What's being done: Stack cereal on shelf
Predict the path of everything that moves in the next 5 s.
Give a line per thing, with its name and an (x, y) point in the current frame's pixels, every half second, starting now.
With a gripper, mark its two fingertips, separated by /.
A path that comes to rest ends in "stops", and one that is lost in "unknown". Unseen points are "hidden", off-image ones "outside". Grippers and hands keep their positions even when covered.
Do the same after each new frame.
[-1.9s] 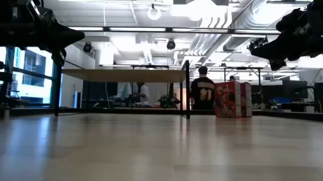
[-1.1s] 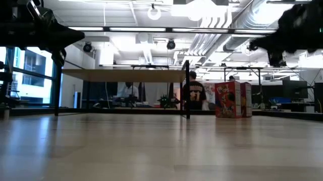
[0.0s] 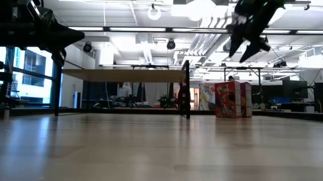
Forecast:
purple Raisin Bran cereal box: (241, 100) (241, 100) (241, 100) (241, 100) (241, 100) (238, 90) (234, 77) (195, 45) (175, 45) (176, 52) (175, 54)
robot's right gripper: (229, 59)/(239, 64) (231, 78)/(240, 81) (231, 80)/(241, 83) (232, 88)/(241, 90) (235, 92)/(243, 92) (236, 92)/(241, 92) (236, 75)/(240, 75) (196, 23)/(199, 26) (176, 39)/(178, 42) (182, 45)/(183, 48) (177, 44)/(179, 47)

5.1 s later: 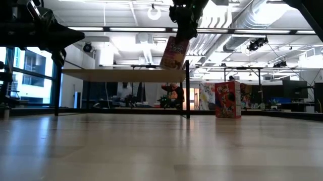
purple Raisin Bran cereal box: (175, 54) (169, 57) (168, 57) (168, 57) (168, 57) (168, 57) (168, 57) (168, 57) (168, 57) (169, 57) (170, 59)
robot's right gripper: (177, 44)/(179, 47) (175, 43)/(178, 46) (190, 39)/(192, 43) (198, 40)/(198, 41) (170, 34)/(170, 34) (167, 43)/(167, 43) (162, 57)/(162, 57) (164, 60)/(164, 60) (163, 60)/(163, 60) (162, 63)/(162, 63) (169, 68)/(169, 68)

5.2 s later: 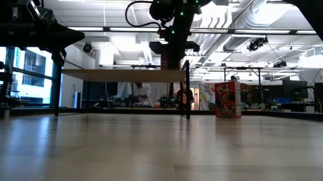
robot's left gripper: (85, 36)/(85, 36) (85, 36)/(85, 36) (85, 36)/(85, 36) (85, 36)/(85, 36) (85, 30)/(85, 30) (87, 31)/(86, 27) (80, 3)/outside outside outside outside outside
robot's right gripper: (170, 69)/(170, 69) (171, 70)/(171, 70) (178, 62)/(178, 62) (184, 26)/(184, 26) (200, 14)/(200, 20) (201, 8)/(200, 27) (200, 10)/(200, 28) (200, 12)/(200, 30) (200, 10)/(200, 29) (202, 17)/(202, 36) (203, 24)/(204, 42)

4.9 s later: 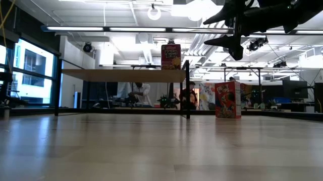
purple Raisin Bran cereal box: hidden hidden hidden hidden hidden (41, 22) (125, 13) (145, 35) (162, 43) (165, 48) (169, 54)
robot's left gripper: outside outside outside outside outside outside (127, 13)/(127, 10) (146, 36)/(146, 35) (163, 46)/(163, 45) (166, 49)/(167, 49) (167, 48)/(167, 47)
robot's right gripper: (203, 24)/(204, 42) (204, 26)/(205, 44) (204, 28)/(206, 46) (204, 28)/(206, 46) (204, 28)/(206, 46) (204, 28)/(206, 46) (201, 19)/(202, 37) (202, 2)/(204, 18) outside/(209, 9) stops

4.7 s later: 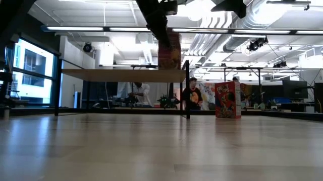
robot's left gripper: (167, 48)/(168, 47) (168, 41)/(169, 41) (166, 9)/(170, 2) (152, 14)/(152, 14) (161, 45)/(161, 45) (163, 55)/(163, 55) (164, 55)/(164, 55) (150, 49)/(150, 49) (152, 58)/(152, 58) (157, 56)/(157, 56) (154, 57)/(154, 57)

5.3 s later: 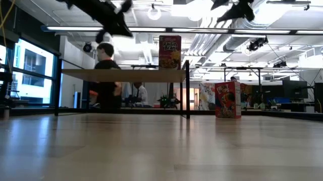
red Froot Loops cereal box: (228, 100) (228, 100) (228, 100) (228, 100) (230, 100) (232, 71) (225, 26) (211, 7) (206, 6) (202, 4) (196, 2)
robot's left gripper: (133, 36)/(133, 36) (119, 1)/(119, 1) (120, 3)/(120, 3) (121, 3)/(121, 3) (121, 5)/(121, 5) (121, 5)/(121, 5) outside outside (182, 6)/outside (191, 16)/outside (191, 15)/outside
robot's right gripper: (210, 12)/(217, 22) (217, 50)/(226, 55) (219, 79)/(229, 80) (220, 93)/(229, 93) (226, 96)/(232, 96) (233, 74)/(238, 77) (232, 10)/(232, 22) outside/(210, 6) outside/(206, 7) outside/(209, 10) outside/(203, 2)

